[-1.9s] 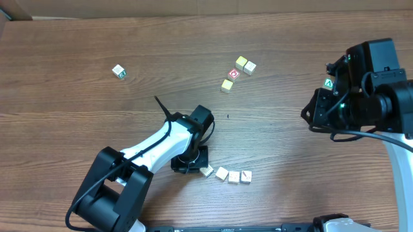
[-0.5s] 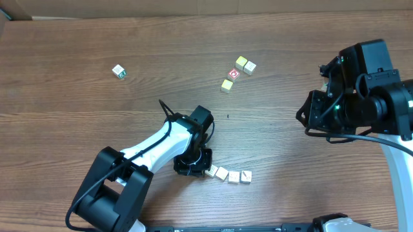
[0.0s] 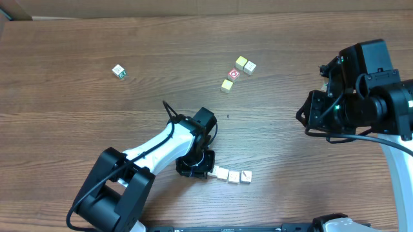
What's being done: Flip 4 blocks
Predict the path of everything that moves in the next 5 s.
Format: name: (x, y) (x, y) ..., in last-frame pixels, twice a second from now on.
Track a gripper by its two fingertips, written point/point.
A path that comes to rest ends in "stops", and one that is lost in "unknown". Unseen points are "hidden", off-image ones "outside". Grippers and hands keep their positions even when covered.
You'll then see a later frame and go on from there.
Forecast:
robot's left gripper: (204, 178)/(204, 178) (194, 178)/(194, 178) (186, 173)/(187, 173) (187, 173)/(187, 173) (189, 174)/(189, 174) (189, 174)/(189, 174) stops
robot's right gripper: (298, 117)/(307, 119) (299, 116)/(308, 118) (293, 148)/(295, 148) (275, 176)/(276, 176) (267, 178)/(267, 178) (264, 175)/(264, 175) (252, 179)/(252, 179) (250, 179)/(250, 179) (250, 179)/(250, 179) (257, 171)/(257, 171) (255, 161)/(255, 161)

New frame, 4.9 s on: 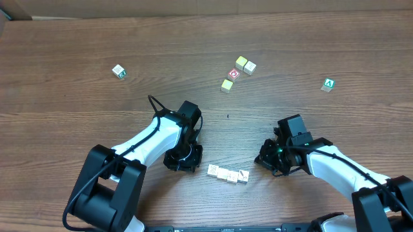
robot's left gripper: (192, 172)/(192, 172) (192, 171)/(192, 171) (192, 171)/(192, 171) (192, 171)/(192, 171) (192, 172)/(192, 172) (192, 172)/(192, 172) (192, 172)/(192, 172) (192, 172)/(192, 172) (193, 170)/(193, 170) (201, 154)/(201, 154) (215, 156)/(215, 156)
robot's right gripper: (257, 161)/(257, 161) (248, 158)/(248, 158) (244, 158)/(244, 158) (240, 163)/(240, 163) (242, 166)/(242, 166) (243, 167)/(243, 167) (241, 169)/(241, 169) (241, 167)/(241, 167) (264, 160)/(264, 160) (261, 150)/(261, 150) (258, 152)/(258, 152)

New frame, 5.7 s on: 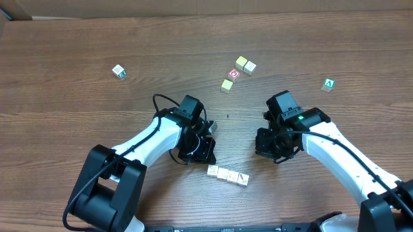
robot's left gripper: (213, 162)/(213, 162) (221, 167)/(221, 167) (222, 157)/(222, 157) (189, 162)/(189, 162) (198, 171)/(198, 171) (204, 174)/(204, 174) (205, 173)/(205, 173) (201, 171)/(201, 171) stops
robot's right gripper: (259, 152)/(259, 152) (259, 153)/(259, 153) (260, 154)/(260, 154) (269, 162)/(269, 162) (272, 180)/(272, 180) (264, 187)/(264, 187) (261, 188)/(261, 188) (252, 183)/(252, 183) stops

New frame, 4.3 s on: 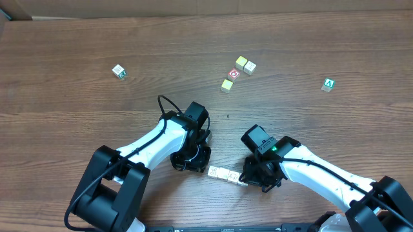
white wooden block: (213, 172) (213, 172) (213, 172) (213, 172) (213, 171) (213, 169) (213, 167) (212, 165) stops
white wooden block: (234, 177) (234, 177) (234, 177) (233, 178) (233, 178) (232, 177) (231, 177) (227, 178) (225, 179) stops
white block with hammer picture: (243, 180) (243, 180) (243, 180) (243, 180) (243, 181) (242, 181) (240, 182) (235, 184) (232, 186) (230, 187) (228, 187)
robot's left gripper: (201, 171)/(201, 171) (201, 171)/(201, 171) (201, 170)/(201, 170) (206, 171)/(206, 171) (207, 167)/(207, 168) (207, 165)/(207, 165) (208, 163)/(208, 163) (207, 159)/(207, 159) (208, 157)/(208, 157) stops
robot's right gripper: (252, 181)/(252, 181) (252, 182)/(252, 182) (251, 184)/(251, 184) (249, 184)/(249, 184) (249, 185)/(249, 185) (248, 186)/(248, 186) (246, 186)/(246, 186) (240, 191)/(240, 191) (237, 193)/(237, 193) (235, 195)/(235, 195) (234, 195)/(234, 195)

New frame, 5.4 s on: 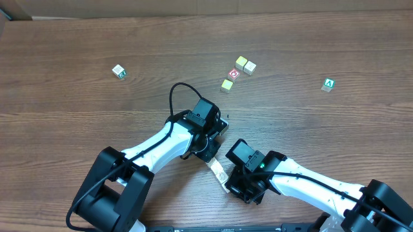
robot's left gripper: (210, 152)/(210, 152) (211, 153)/(211, 153) (209, 155)/(209, 155) (200, 151)/(200, 151) (198, 154)/(198, 154) (202, 158)/(202, 158) (202, 158)/(202, 158) (202, 158)/(202, 158) (202, 158)/(202, 158) (203, 157)/(203, 157) (207, 151)/(207, 151)
robot's right gripper: (234, 194)/(234, 194) (234, 194)/(234, 195) (234, 195)/(234, 195) (233, 194)/(233, 194) (231, 195)/(231, 195) (230, 195)/(230, 195) (232, 192)/(232, 192) (232, 191)/(232, 191) (233, 189)/(233, 189) (227, 196)/(227, 196) (225, 195)/(225, 195)

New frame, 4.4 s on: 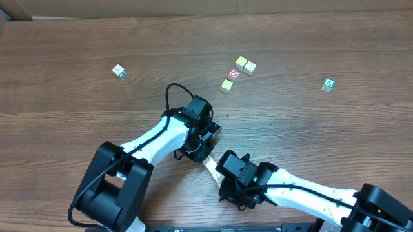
white wooden block: (208, 162) (210, 159) (212, 156) (214, 155) (215, 154) (215, 154) (215, 153) (217, 152) (220, 151) stops
white wooden block: (214, 169) (214, 166) (215, 164) (216, 164) (217, 163) (217, 163) (217, 162) (219, 162) (221, 161) stops
robot's left gripper: (203, 158)/(203, 158) (206, 152)/(206, 152) (209, 150)/(209, 150) (211, 149)/(211, 149) (212, 147)/(212, 147) (214, 145)/(214, 145) (214, 144)/(214, 144) (215, 144)/(215, 144) (216, 144)/(216, 144) (219, 144)/(219, 144) (209, 136)/(209, 136)

